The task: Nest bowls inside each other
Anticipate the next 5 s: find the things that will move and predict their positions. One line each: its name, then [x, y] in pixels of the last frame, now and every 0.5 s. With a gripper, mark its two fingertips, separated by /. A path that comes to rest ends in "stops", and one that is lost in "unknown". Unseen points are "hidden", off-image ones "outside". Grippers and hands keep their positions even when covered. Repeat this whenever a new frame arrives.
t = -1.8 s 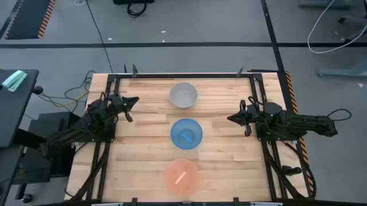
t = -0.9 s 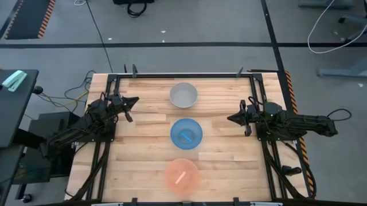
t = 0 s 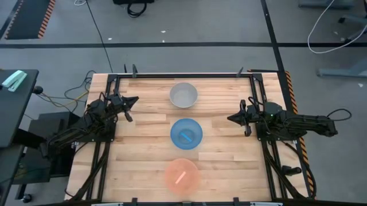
robot's right gripper: [227, 119]/[227, 118] [228, 114]/[228, 113] [233, 97]/[234, 95] [231, 84]/[234, 81] [213, 72]/[216, 70] [205, 78]/[208, 76] [202, 85]/[205, 83] [197, 89]/[200, 87] [195, 93]/[198, 90] stops

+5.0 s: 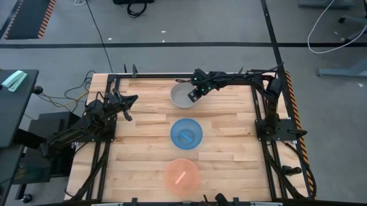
grey bowl: [185, 95] [187, 97] [189, 97] [191, 92] [190, 104] [189, 112] [189, 121] [189, 128] [190, 131] [190, 134] [189, 135]
robot's right gripper: [194, 95]/[197, 93] [196, 92]/[196, 91] [198, 89]/[198, 88] [199, 84]/[199, 84] [197, 94]/[197, 94] [195, 108]/[195, 108] [195, 112]/[195, 112] [195, 114]/[195, 114] [196, 117]/[196, 117] [194, 121]/[194, 121] [192, 121]/[192, 120]

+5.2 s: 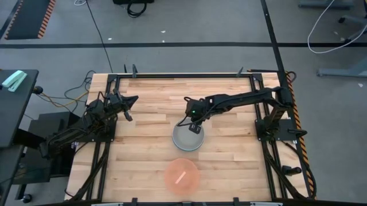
robot's left gripper: [138, 97]/[138, 97] [138, 96]/[139, 97] [138, 96]/[139, 97] [139, 97]/[139, 98] [140, 101]/[141, 102] [141, 103]/[141, 104] [146, 116]/[145, 118] [149, 123]/[149, 124] [157, 130]/[157, 131] [163, 147]/[163, 148] [169, 158]/[170, 160]
robot's right gripper: [192, 121]/[192, 119] [192, 120]/[193, 118] [193, 122]/[193, 121] [201, 133]/[201, 132] [210, 123]/[210, 121] [213, 133]/[213, 132] [213, 138]/[213, 137] [215, 124]/[216, 123] [217, 110]/[218, 109] [223, 106]/[224, 106] [223, 109]/[223, 109]

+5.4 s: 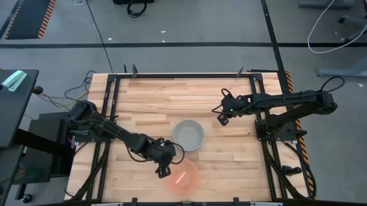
translucent pink bowl: [182, 177] [182, 177] [181, 177] [178, 175] [174, 179] [175, 179] [184, 162] [187, 150] [189, 139] [192, 129] [191, 132]
robot's left gripper: [171, 161]/[171, 163] [169, 160]/[170, 164] [168, 163]/[170, 168] [170, 162]/[171, 164] [171, 163]/[171, 163] [172, 163]/[172, 163] [179, 144]/[179, 144] [185, 121]/[185, 121] [186, 117]/[186, 117] [185, 116]/[185, 116] [184, 121]/[184, 121]

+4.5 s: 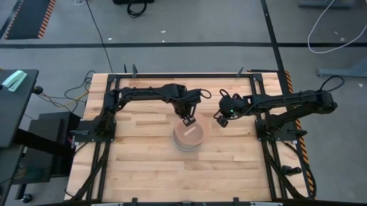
robot's left gripper: [185, 116]/[185, 116] [184, 121]/[184, 121] [183, 120]/[184, 122] [182, 120]/[183, 122] [181, 112]/[183, 115] [177, 105]/[178, 107] [172, 100]/[172, 101] [172, 100]/[172, 101] [172, 100]/[173, 101] [173, 104]/[174, 105] [174, 104]/[175, 105]
robot's right gripper: [219, 111]/[220, 110] [219, 111]/[219, 110] [218, 111]/[219, 110] [218, 111]/[219, 110] [217, 111]/[218, 110] [209, 116]/[210, 116] [194, 119]/[194, 119] [187, 118]/[187, 118] [184, 120]/[184, 120] [192, 132]/[192, 132] [196, 138]/[196, 138]

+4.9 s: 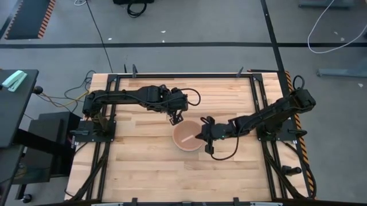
robot's left gripper: [174, 104]/[175, 105] [175, 104]/[175, 105] [178, 102]/[178, 102] [178, 106]/[178, 107] [168, 115]/[169, 117] [171, 147]/[171, 148] [163, 137]/[163, 139] [144, 121]/[144, 122] [132, 114]/[132, 115] [128, 113]/[128, 114] [133, 121]/[133, 122]
robot's right gripper: [196, 137]/[196, 137] [196, 138]/[196, 138] [193, 137]/[193, 137] [193, 134]/[193, 134] [207, 126]/[207, 125] [224, 156]/[223, 155] [233, 151]/[233, 151] [234, 143]/[234, 142] [244, 126]/[244, 126] [249, 121]/[248, 120] [249, 129]/[248, 128]

